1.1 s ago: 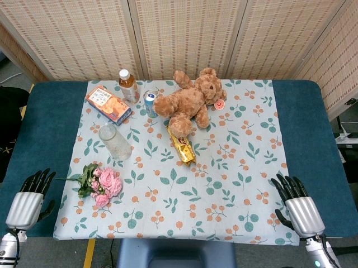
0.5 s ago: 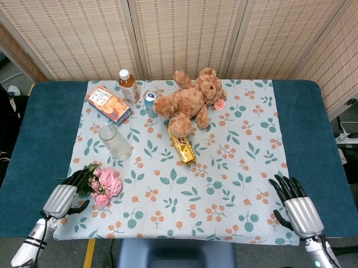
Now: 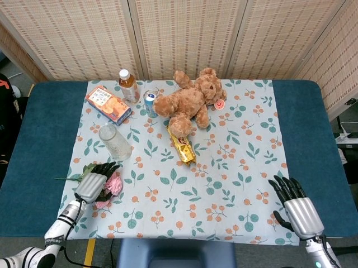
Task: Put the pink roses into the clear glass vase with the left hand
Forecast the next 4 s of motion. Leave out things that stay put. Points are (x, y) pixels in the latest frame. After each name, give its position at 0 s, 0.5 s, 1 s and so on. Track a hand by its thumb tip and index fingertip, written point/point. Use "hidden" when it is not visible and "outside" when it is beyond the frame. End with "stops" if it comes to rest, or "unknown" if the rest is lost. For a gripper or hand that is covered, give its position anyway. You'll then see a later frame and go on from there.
pink rose bouquet: (99, 184) (95, 184) (85, 173) (71, 134) (72, 98) (87, 101) (94, 117) (99, 129) (96, 131)
left robot hand: (111, 194)/(119, 166) (106, 191)/(111, 170) (94, 176)/(94, 155) (75, 136)/(78, 113) (74, 99)/(85, 77) (91, 101)/(99, 80) (96, 118)/(102, 92) (100, 133)/(100, 94) (97, 134)/(90, 94)

